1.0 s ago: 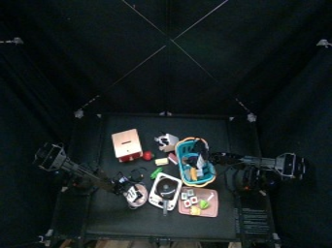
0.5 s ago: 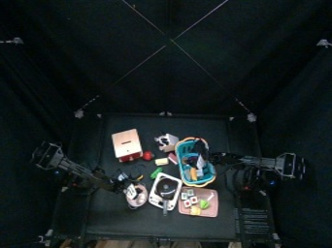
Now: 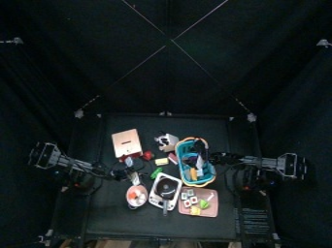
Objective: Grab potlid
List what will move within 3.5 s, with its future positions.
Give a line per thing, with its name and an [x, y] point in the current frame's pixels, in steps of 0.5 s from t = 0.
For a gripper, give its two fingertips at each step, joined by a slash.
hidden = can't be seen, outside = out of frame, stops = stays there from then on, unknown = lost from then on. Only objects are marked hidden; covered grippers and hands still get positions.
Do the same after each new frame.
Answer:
left gripper: [142, 168]/[145, 177] [151, 170]/[151, 180] [159, 177]/[158, 187] [164, 182]/[161, 193] [164, 183]/[162, 193] [165, 183]/[163, 194] [165, 184]/[163, 193] [165, 186]/[164, 191]

